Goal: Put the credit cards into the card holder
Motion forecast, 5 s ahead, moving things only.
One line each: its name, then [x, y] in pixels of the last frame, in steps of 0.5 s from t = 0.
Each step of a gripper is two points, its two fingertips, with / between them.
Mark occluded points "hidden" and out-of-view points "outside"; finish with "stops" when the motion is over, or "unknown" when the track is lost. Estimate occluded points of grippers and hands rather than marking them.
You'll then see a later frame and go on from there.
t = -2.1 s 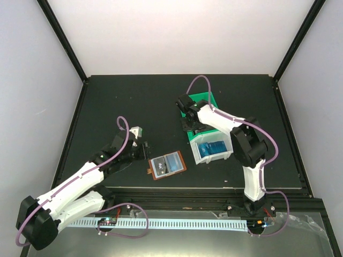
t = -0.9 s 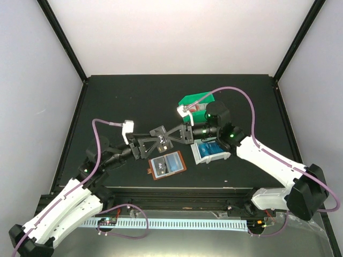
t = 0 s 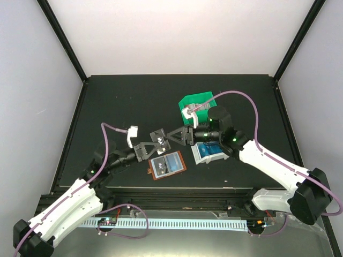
black credit card: [160, 141] [160, 163] [160, 163] [161, 165] [161, 166] [160, 167] stops
left gripper: [160, 145]/[160, 143] [160, 165]/[159, 164] [161, 166]/[160, 164] [162, 168]/[161, 166] [162, 169]/[162, 167] [161, 169]/[161, 168] [161, 170]/[160, 168] [162, 170]/[162, 168] [163, 170]/[162, 169] [165, 169]/[164, 168] [167, 168]/[166, 166]
right gripper: [166, 137]/[167, 134] [176, 155]/[175, 152] [177, 163]/[176, 159] stops

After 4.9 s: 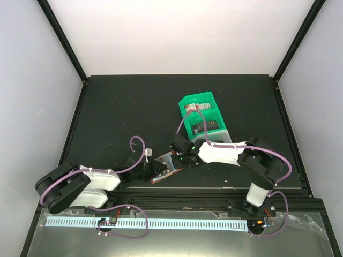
left gripper: [167, 168]/[166, 167] [167, 168]/[166, 166] [167, 169]/[166, 167] [169, 168]/[168, 166] [172, 164]/[172, 162] [153, 152]/[151, 145] [136, 144]/[130, 132] [132, 143]/[126, 131] [134, 149]/[130, 138] [142, 156]/[140, 148] [151, 161]/[151, 157]
right gripper: [175, 164]/[174, 160] [176, 164]/[174, 160] [177, 165]/[175, 160] [177, 165]/[175, 161] [177, 163]/[176, 159] [164, 168]/[162, 163] [147, 176]/[143, 170] [143, 174]/[138, 168] [150, 169]/[147, 163] [166, 161]/[164, 157] [173, 158]/[171, 153]

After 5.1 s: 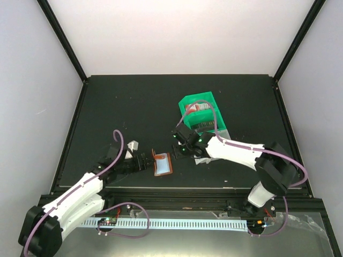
brown leather card holder: [162, 163] [162, 163] [163, 162] [164, 162] [163, 160] [163, 154] [164, 131] [166, 116] [166, 110] [167, 105] [168, 97]
left gripper: [154, 162]/[153, 160] [157, 164]/[157, 162] [159, 165]/[159, 163] [160, 165]/[159, 162] [162, 162]/[162, 158] [163, 157]/[162, 154] [162, 133]/[162, 131] [160, 116]/[159, 114] [161, 111]/[160, 107] [157, 115]/[152, 101] [153, 110]/[142, 100]
right gripper: [174, 158]/[172, 153] [165, 162]/[163, 156] [164, 165]/[162, 159] [165, 166]/[163, 161] [168, 162]/[166, 158] [176, 149]/[174, 143] [180, 124]/[179, 120] [180, 111]/[180, 109] [172, 107]/[172, 105] [171, 108]/[171, 106] [173, 101]/[173, 99]

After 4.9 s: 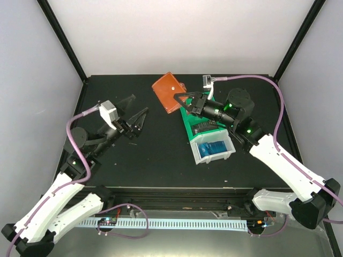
brown leather card holder: [169, 93] [164, 108] [163, 122] [166, 146] [165, 149] [165, 153] [166, 157] [166, 160] [165, 160] [168, 162] [173, 166]
left gripper: [148, 109]/[134, 95] [165, 115]/[165, 113] [164, 127]/[163, 125] [165, 150]/[165, 149] [165, 153]/[164, 152] [165, 156]/[164, 155] [166, 159]/[166, 158] [165, 159]/[165, 157] [161, 161]/[160, 158] [164, 165]/[163, 163] [168, 169]/[167, 168]
right gripper: [174, 97]/[174, 95] [169, 112]/[169, 110] [171, 124]/[171, 122] [176, 131]/[176, 128] [178, 136]/[178, 133] [181, 141]/[181, 138] [181, 148]/[181, 144] [176, 156]/[175, 151] [170, 159]/[170, 156] [173, 164]/[172, 159] [179, 162]/[178, 158]

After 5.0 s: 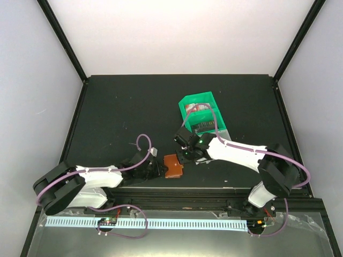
right gripper: [180, 162]/[178, 157] [175, 165]/[173, 161] [176, 166]/[173, 162] [176, 167]/[172, 163] [174, 167]/[170, 163] stops

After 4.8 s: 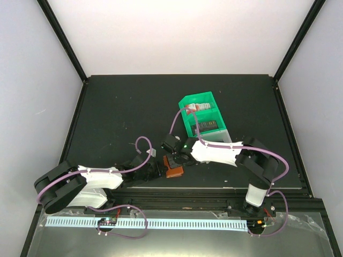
brown leather card holder: [173, 166] [173, 166] [173, 166] [173, 166] [173, 166] [173, 166] [175, 165] [178, 163] [183, 162] stops
left gripper: [168, 169]/[167, 168] [168, 169]/[167, 168] [168, 169]/[167, 168] [168, 169]/[167, 168] [168, 169]/[167, 168] [167, 170]/[167, 168] [167, 169]/[166, 167] [168, 168]/[167, 166] [170, 168]/[169, 166] [172, 168]/[171, 165] [174, 168]/[174, 165]
right gripper: [173, 168]/[169, 164] [173, 168]/[170, 164] [174, 168]/[170, 164] [174, 166]/[172, 162] [172, 163]/[172, 161] [172, 164]/[172, 161] [173, 163]/[173, 161] [176, 160]/[176, 158] [180, 159]/[180, 157] [187, 160]/[186, 157] [189, 161]/[188, 157]

